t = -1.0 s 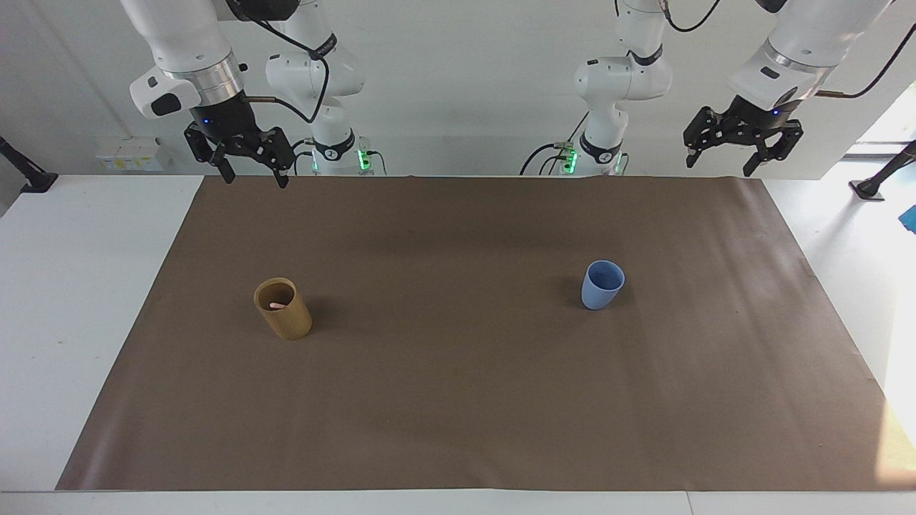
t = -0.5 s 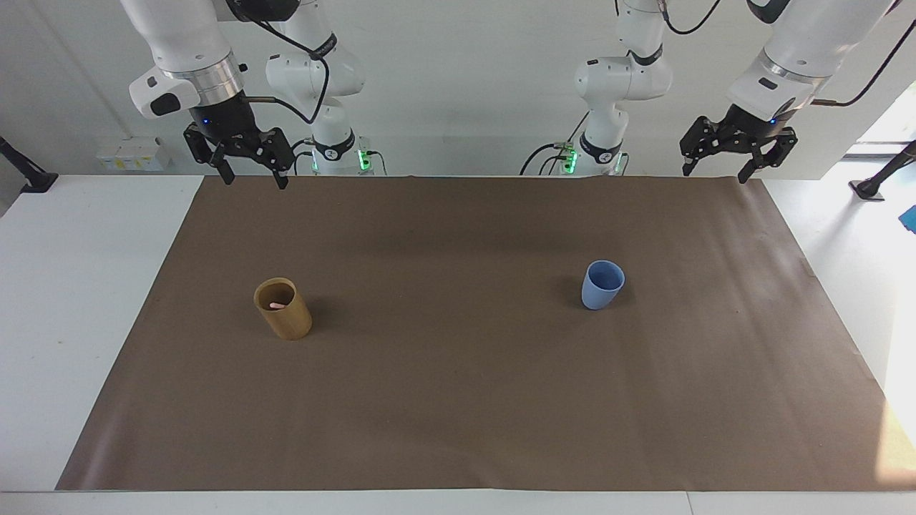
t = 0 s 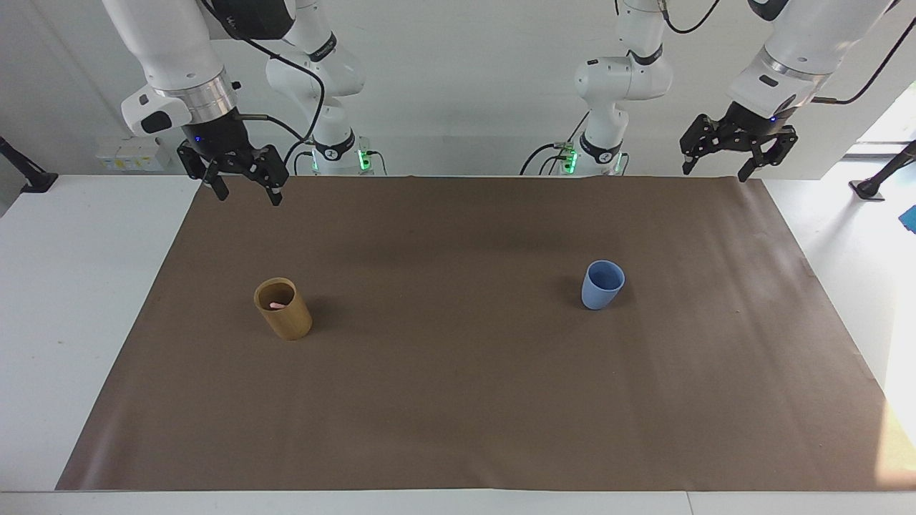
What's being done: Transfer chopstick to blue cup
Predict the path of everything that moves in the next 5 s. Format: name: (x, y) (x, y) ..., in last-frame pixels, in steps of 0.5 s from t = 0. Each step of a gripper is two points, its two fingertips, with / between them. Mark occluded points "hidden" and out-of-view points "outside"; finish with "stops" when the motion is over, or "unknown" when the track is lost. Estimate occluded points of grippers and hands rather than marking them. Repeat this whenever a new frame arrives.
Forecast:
pink chopstick: (283, 310) (283, 310) (283, 310) (283, 310) hidden (276, 290) (265, 267) (257, 250) (258, 252) (263, 252) (282, 250)
blue cup: (603, 285) (603, 285) (603, 285) (603, 285) (603, 285) (603, 285) (599, 283) (540, 259) (460, 274) (451, 281) (448, 285)
robot's left gripper: (689, 171)/(741, 178) (687, 170)/(738, 176) (667, 210)/(714, 213) (624, 252)/(665, 251) (607, 280)/(645, 278) (614, 283)/(622, 283) (614, 269)/(616, 269) (519, 257)/(521, 257) (474, 271)/(476, 271) (463, 280)/(465, 280) (457, 286)/(471, 285)
robot's right gripper: (226, 196)/(276, 201) (232, 261)/(282, 265) (249, 313)/(297, 313) (271, 317)/(295, 315) (273, 309)/(277, 309) (262, 293)/(267, 292) (245, 246)/(250, 246) (240, 246)/(245, 246) (241, 247)/(246, 247) (250, 246)/(255, 246) (274, 245)/(279, 244)

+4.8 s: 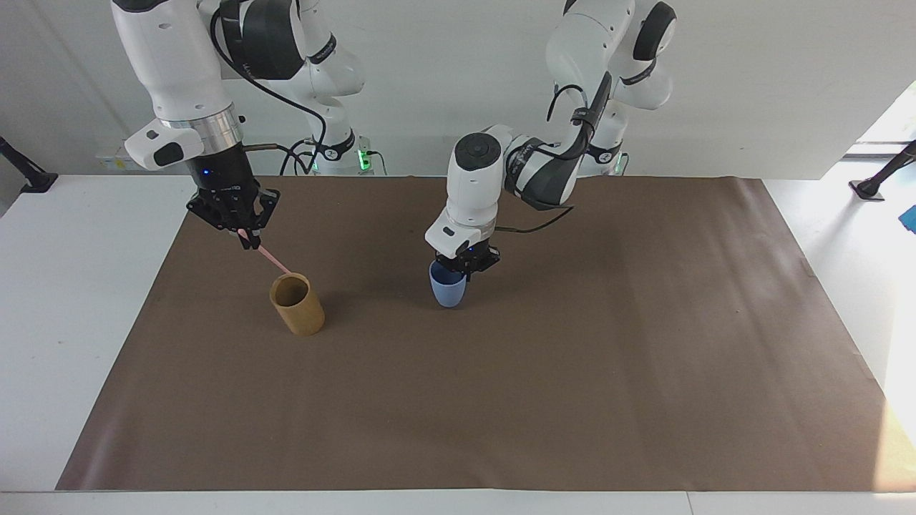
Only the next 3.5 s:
pink chopstick: (265, 252) (302, 249) (386, 253) (441, 267) (446, 281) (448, 284) (449, 291) (449, 296)
robot's left gripper: (459, 284)/(463, 283) (462, 284)/(494, 282) (553, 264)/(598, 259) (636, 253)/(684, 257) (680, 207)/(731, 213) (692, 171)/(746, 177) (688, 170)/(740, 177) (687, 168)/(738, 175)
robot's right gripper: (262, 246)/(267, 245) (310, 241)/(315, 240) (402, 243)/(406, 243) (437, 264)/(441, 263) (445, 277)/(450, 276) (442, 276)/(451, 275) (408, 272)/(454, 269) (278, 228)/(326, 236)

